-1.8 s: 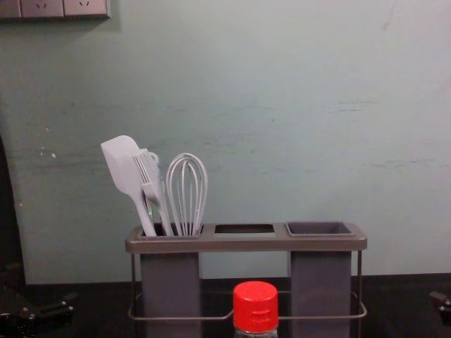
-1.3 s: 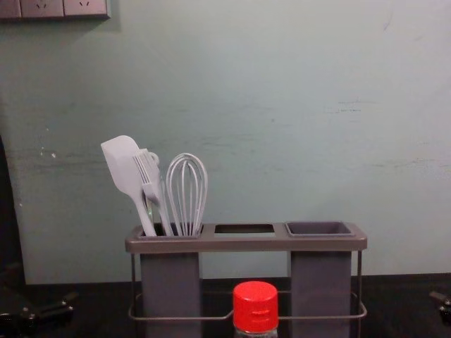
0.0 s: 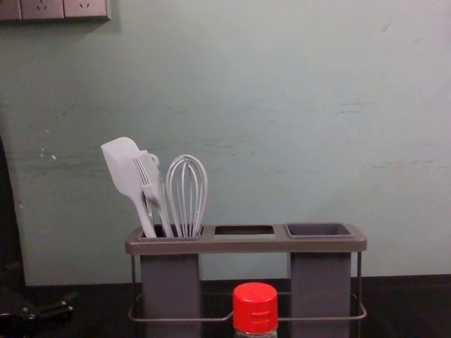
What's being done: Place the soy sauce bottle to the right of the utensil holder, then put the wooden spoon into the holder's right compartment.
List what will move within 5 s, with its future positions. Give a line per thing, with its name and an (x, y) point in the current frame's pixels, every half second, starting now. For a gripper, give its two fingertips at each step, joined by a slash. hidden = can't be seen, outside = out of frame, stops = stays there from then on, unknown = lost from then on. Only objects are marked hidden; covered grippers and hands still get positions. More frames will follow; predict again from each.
soy sauce bottle with red cap: (256, 311) (256, 311) (256, 311) (256, 311) (256, 311) (256, 311) (256, 311) (257, 310) (258, 307) (297, 306) (359, 306)
robot's right gripper: outside outside/(441, 288) outside/(354, 292) outside/(305, 291) outside/(274, 292) outside/(261, 283) outside/(261, 282) (232, 326)/(254, 290) (238, 318)/(251, 297) (252, 279)/(265, 260) (359, 226)/(369, 212)

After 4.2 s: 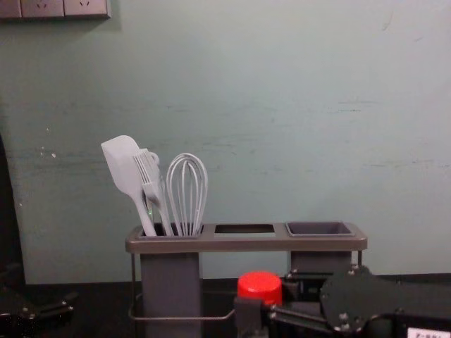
soy sauce bottle with red cap: (259, 306) (321, 306) (383, 307) (445, 307) (423, 291) (404, 279) (402, 282) stops
robot's right gripper: (239, 314)/(253, 292) (281, 248)/(293, 231) (424, 225)/(433, 213) outside (424, 237)/(435, 228) (391, 227)/(403, 220) (389, 234)/(402, 227) (389, 237)/(402, 230) (385, 239)/(404, 228) (380, 243)/(412, 224) (380, 243)/(412, 224)

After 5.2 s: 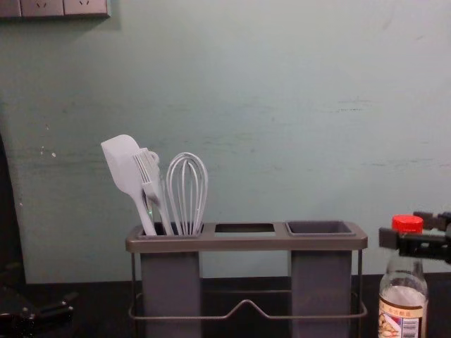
robot's right gripper: (381, 241)/(414, 222) (409, 181)/(443, 161) (355, 247)/(386, 209) outside outside outside outside outside outside outside outside

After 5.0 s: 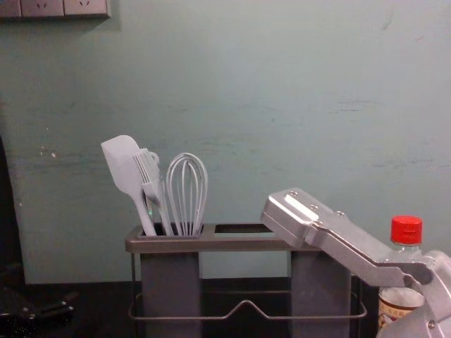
wooden spoon: hidden hidden hidden (276, 324) (322, 281) (348, 216) (340, 156) (307, 117) (285, 118) (279, 132) (279, 144)
robot's right gripper: outside outside outside outside (265, 289)/(309, 258) (291, 168)/(338, 148) (274, 105)/(321, 92) (256, 73)/(301, 60) (238, 78)/(279, 64) (232, 94)/(272, 78) (231, 106)/(271, 90)

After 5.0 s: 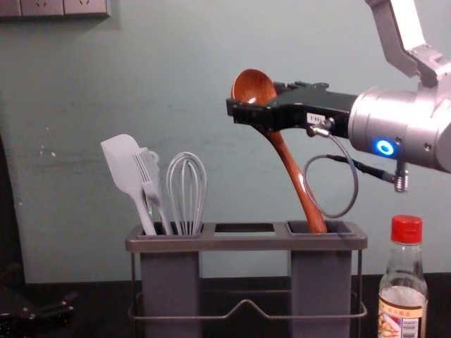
wooden spoon: (279, 144) (288, 167) (295, 188) (300, 206) (300, 212) (298, 215) (298, 215) (300, 225) stops
robot's right gripper: (231, 106)/(271, 90) (240, 129)/(279, 112) (251, 154)/(290, 138) (254, 171)/(293, 154) (256, 174)/(295, 158) (256, 178)/(295, 161) (256, 177)/(295, 160) (252, 178)/(299, 158) (252, 178)/(299, 158) (262, 167)/(308, 147) (294, 141)/(342, 121)

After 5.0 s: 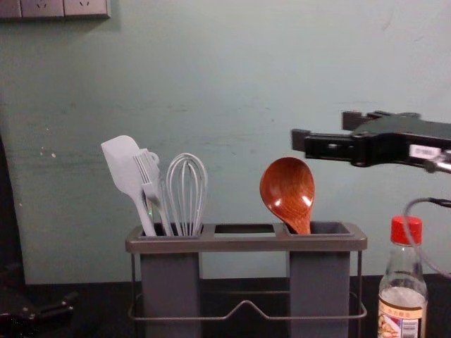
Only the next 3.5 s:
robot's right gripper: (294, 141)/(342, 121) (358, 167)/(408, 146) (407, 263)/outside (432, 294)/outside (432, 312)/outside (428, 315)/outside stops

